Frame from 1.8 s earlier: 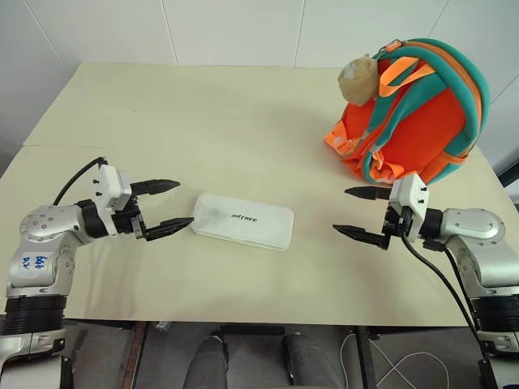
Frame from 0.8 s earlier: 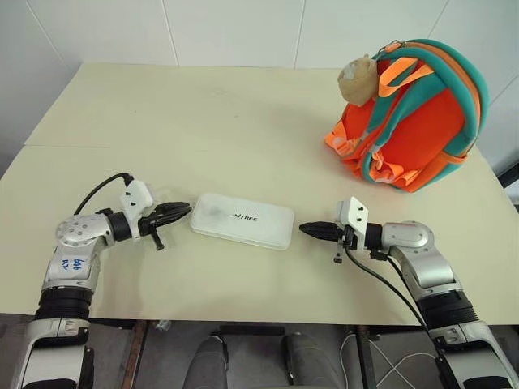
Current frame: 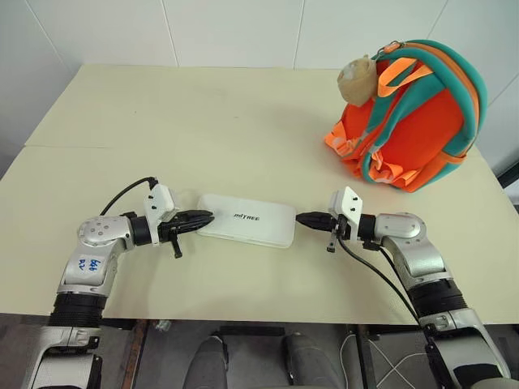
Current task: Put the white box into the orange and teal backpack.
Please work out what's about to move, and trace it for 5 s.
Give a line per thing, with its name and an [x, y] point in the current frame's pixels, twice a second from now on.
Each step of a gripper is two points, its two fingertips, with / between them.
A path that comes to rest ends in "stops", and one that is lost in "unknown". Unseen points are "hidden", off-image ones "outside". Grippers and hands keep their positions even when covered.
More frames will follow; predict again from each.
white box: [245, 220] [245, 220] [250, 220] [257, 221] [258, 221] [258, 221] [255, 223] [249, 226] [255, 227] [239, 213] [235, 211]
orange and teal backpack: [414, 116] [414, 116] [414, 116] [414, 116] [414, 116] [414, 116] [417, 119] [423, 123] [423, 123] [417, 119] [415, 118]
tan plush zipper charm: [359, 80] [359, 80] [359, 80] [359, 80] [361, 81] [363, 82] [366, 84] [370, 87] [370, 87] [362, 83] [360, 83]
left gripper: [213, 213]/[214, 218] [202, 207]/[203, 211] [201, 210]/[202, 214] [204, 215]/[206, 222] [206, 218]/[206, 224] [209, 221]/[206, 224] [221, 223]/[217, 226] [240, 224]/[234, 229] [244, 230]/[240, 232] [229, 219]/[226, 221] [227, 216]/[225, 220]
right gripper: [296, 216]/[296, 219] [295, 221]/[295, 224] [300, 220]/[300, 224] [306, 216]/[306, 225] [308, 215]/[306, 234] [309, 215]/[305, 243] [305, 216]/[301, 246] [299, 216]/[294, 249] [304, 218]/[298, 251] [383, 145]/[354, 169] [376, 110]/[348, 122]

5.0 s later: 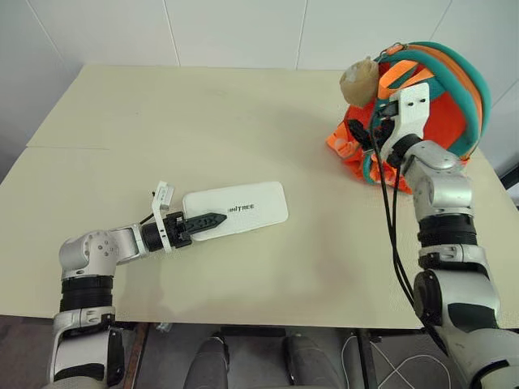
white box: [235, 211] [204, 207] [185, 199] [166, 192] [178, 151] [211, 169] [287, 161] hidden hidden hidden hidden
orange and teal backpack: [415, 118] [387, 118] [352, 139] [317, 161] [314, 169] [316, 172] [319, 172] [315, 174] [312, 172] [311, 171] [307, 171]
tan plush zipper charm: [360, 83] [323, 95] [295, 137] [267, 179] [264, 182] [281, 207] [267, 192] [266, 201] [258, 193] [259, 190] [230, 184]
left gripper: [227, 216]/[225, 220] [199, 215]/[196, 218] [181, 212]/[178, 212] [164, 209]/[159, 206] [174, 172]/[168, 168] [200, 189]/[195, 176] [272, 173]/[269, 159] [276, 180]/[274, 162] [228, 184]/[224, 140] [238, 214]/[234, 162] [216, 203]/[213, 164]
right gripper: [376, 110]/[348, 122] [320, 130]/[312, 131] [311, 163]/[304, 167] [302, 196]/[296, 203] [305, 211]/[300, 218] [313, 214]/[310, 223] [307, 216]/[303, 224] [305, 220]/[300, 229] [302, 216]/[298, 223] stops

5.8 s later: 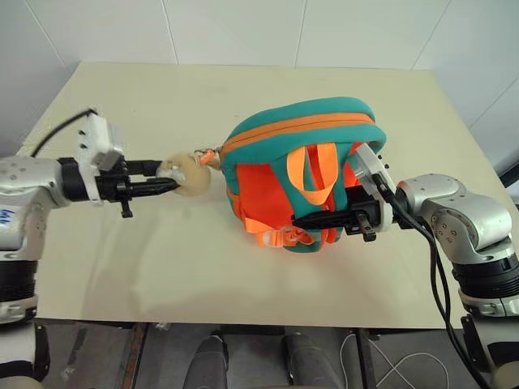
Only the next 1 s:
tan plush zipper charm: [185, 174] [209, 206] [215, 207]
left gripper: [180, 185]/[178, 166] [206, 218]/[201, 199] [202, 237]/[192, 208]
right gripper: [297, 216]/[292, 223] [312, 208]/[298, 220] [354, 194]/[338, 222]

